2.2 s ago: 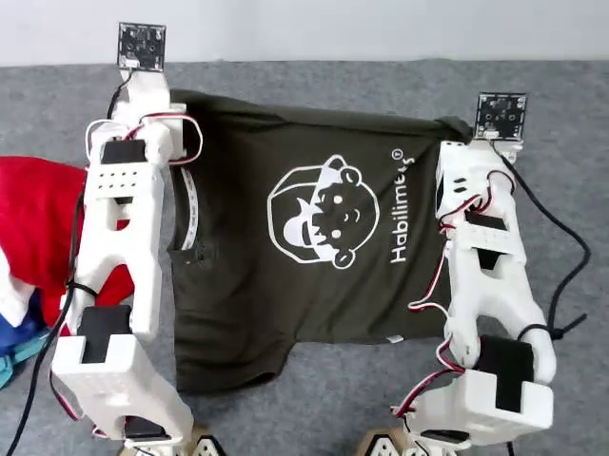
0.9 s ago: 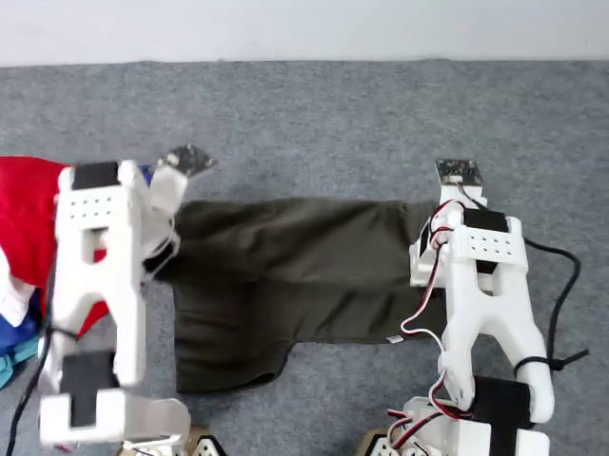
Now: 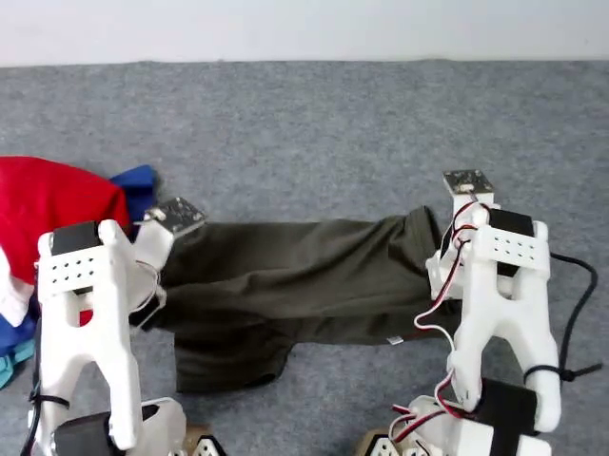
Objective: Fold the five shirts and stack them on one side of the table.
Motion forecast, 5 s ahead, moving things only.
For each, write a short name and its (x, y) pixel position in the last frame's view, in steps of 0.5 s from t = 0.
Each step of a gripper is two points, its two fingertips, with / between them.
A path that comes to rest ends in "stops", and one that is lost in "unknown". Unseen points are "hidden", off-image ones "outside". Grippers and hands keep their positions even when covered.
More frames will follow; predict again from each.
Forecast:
dark olive printed T-shirt: (299, 293) (299, 290) (293, 263) (287, 231) (280, 179) (280, 159) (283, 176) (289, 218) (298, 255) (304, 260) (306, 261)
left gripper: (145, 313)/(151, 318) (147, 237)/(153, 242) (135, 165)/(143, 168) (115, 93)/(124, 97) (68, 38)/(78, 42) (54, 34)/(63, 38) (64, 81)/(74, 86) (104, 167)/(112, 171) (138, 239)/(145, 244) (135, 251)/(141, 256) (130, 253)/(137, 258)
right gripper: (449, 290)/(457, 289) (460, 233)/(467, 232) (458, 194)/(466, 195) (465, 148)/(473, 151) (504, 89)/(513, 93) (531, 89)/(541, 93) (532, 110)/(542, 114) (492, 194)/(501, 197) (445, 275)/(455, 278) (430, 292)/(445, 295) (412, 304)/(431, 307)

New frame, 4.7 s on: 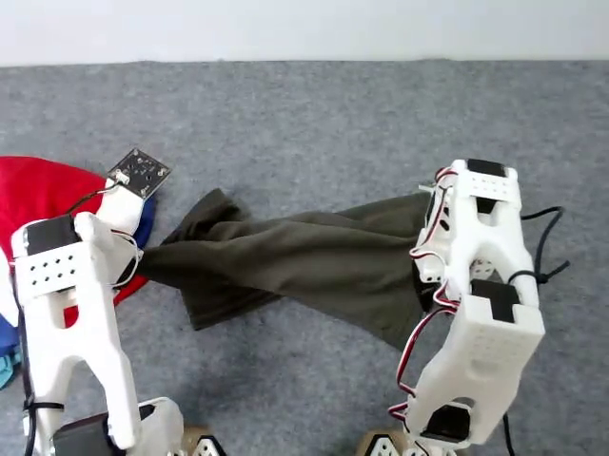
left gripper: (133, 256)/(140, 261) (128, 251)/(135, 256) (128, 251)/(135, 256) (128, 251)/(135, 256) (128, 251)/(135, 255) (128, 249)/(135, 254) (128, 248)/(134, 253) (128, 248)/(134, 253) (128, 248)/(134, 253) (128, 248)/(134, 253) (117, 231)/(124, 236)
right gripper: (424, 298)/(442, 302) (403, 308)/(424, 310) (383, 321)/(404, 316) (380, 329)/(401, 321) (377, 331)/(397, 323) (383, 329)/(397, 322) (385, 337)/(393, 332) (381, 351)/(389, 347) (371, 351)/(384, 344) (368, 344)/(380, 337) (376, 324)/(384, 319)

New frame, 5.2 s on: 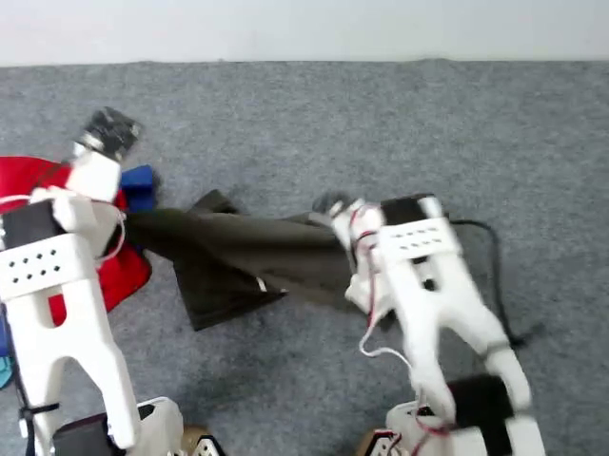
dark olive printed T-shirt: (295, 256) (288, 214) (281, 173) (277, 196) (277, 246) (287, 246) (291, 229) (291, 224) (290, 240) (291, 256) (294, 268)
left gripper: (110, 219)/(117, 224) outside outside outside outside (65, 85)/(73, 90) (116, 70)/(123, 75) (129, 71)/(135, 76) (140, 100)/(147, 105) (152, 151)/(159, 156) (157, 265)/(164, 270)
right gripper: (380, 312)/(387, 307) (460, 215)/(469, 211) (541, 119)/(551, 115) (582, 113)/(594, 109) (573, 153)/(583, 149) (490, 153)/(497, 147) (442, 124)/(449, 118) (427, 123)/(434, 117) (426, 158)/(433, 153) (425, 195)/(432, 190) (419, 234)/(426, 228)

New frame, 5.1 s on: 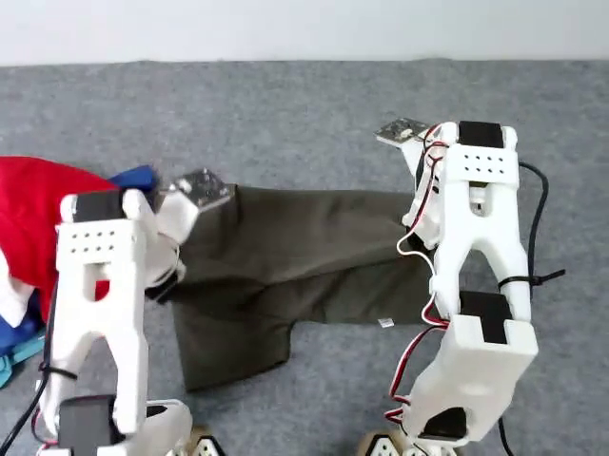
left gripper: (158, 290)/(165, 294) (162, 333)/(168, 337) (162, 333)/(174, 341) (163, 334)/(181, 344) (164, 334)/(187, 348) (143, 276)/(166, 288) (171, 237)/(194, 245) (179, 234)/(198, 240) (165, 224)/(184, 230) (177, 208)/(196, 215) (154, 208)/(175, 216)
right gripper: (418, 241)/(424, 236) (417, 265)/(423, 259) (424, 264)/(435, 255) (431, 263)/(446, 251) (438, 262)/(457, 247) (435, 236)/(454, 221) (392, 225)/(412, 215) (394, 231)/(413, 222) (426, 222)/(445, 217) (412, 211)/(431, 206) (399, 228)/(418, 222)

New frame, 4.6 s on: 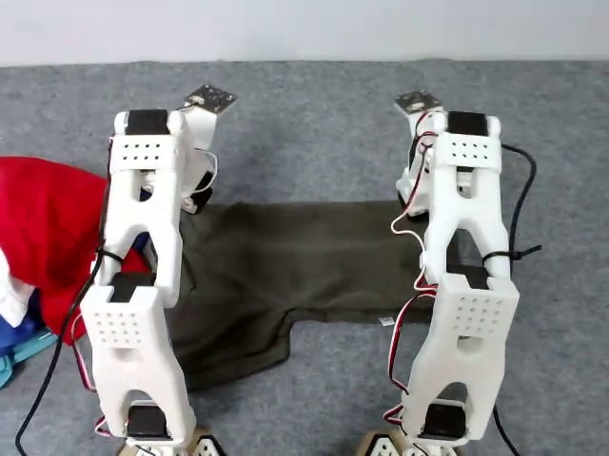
left gripper: (181, 204)/(200, 212) (147, 209)/(168, 217) (98, 231)/(120, 237) (48, 253)/(71, 258) (24, 272)/(46, 276) (16, 289)/(37, 293) (8, 306)/(29, 310) stops
right gripper: (407, 209)/(426, 203) (397, 233)/(416, 226) (394, 254)/(413, 246) (391, 275)/(410, 266) (350, 306)/(367, 294) (282, 344)/(296, 326) (215, 381)/(225, 358) (214, 364)/(221, 347) (213, 348)/(218, 335) (211, 332)/(214, 324) (214, 306)/(217, 299)

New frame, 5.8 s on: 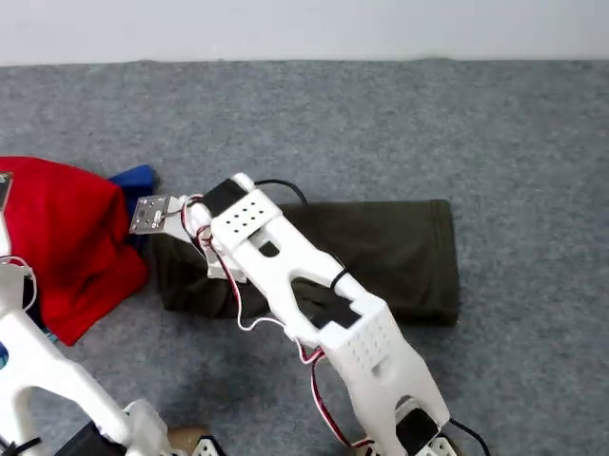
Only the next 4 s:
right gripper: (219, 266)/(221, 258) (219, 258)/(222, 246) (219, 250)/(223, 234) (205, 257)/(210, 242) (197, 281)/(201, 269) (200, 261)/(203, 250) (199, 260)/(203, 250) (202, 259)/(205, 249) (191, 269)/(195, 259)

